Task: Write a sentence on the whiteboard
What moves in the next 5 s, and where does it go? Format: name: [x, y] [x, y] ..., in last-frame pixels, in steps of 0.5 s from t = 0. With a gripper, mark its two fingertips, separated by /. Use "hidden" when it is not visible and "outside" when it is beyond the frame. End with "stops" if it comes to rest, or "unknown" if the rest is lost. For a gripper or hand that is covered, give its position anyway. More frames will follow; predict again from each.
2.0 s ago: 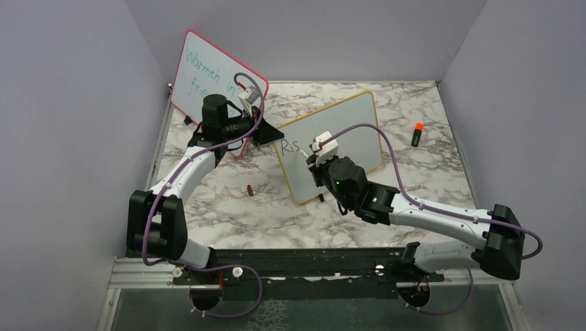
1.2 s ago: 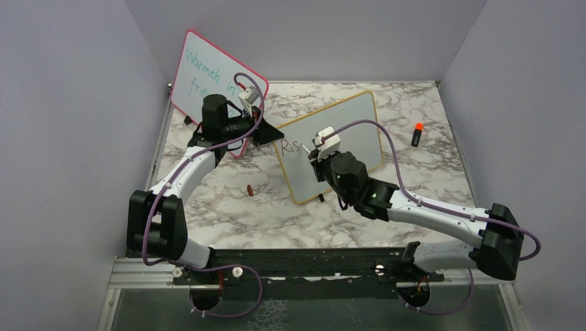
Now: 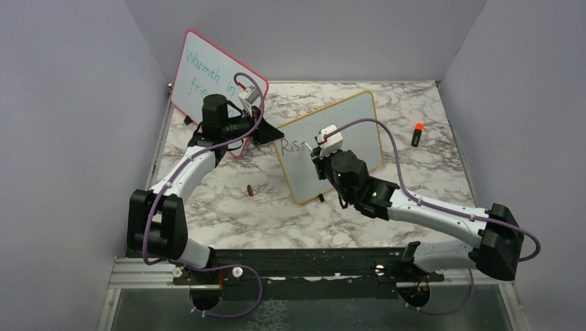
white marker pen: [316, 153] [316, 151] [314, 150] [314, 152] [314, 155] [317, 155] [322, 155] [324, 152] [327, 153] [338, 150] [344, 145]
robot's right gripper: [314, 152]/[316, 151] [314, 150]/[317, 148] [311, 150]/[313, 148] [309, 152]/[312, 151] [312, 156]/[315, 155] [315, 155]/[318, 154] [320, 155]/[323, 153] [321, 152]/[324, 151] [324, 153]/[327, 151] [336, 147]/[339, 146] [340, 143]/[343, 142]

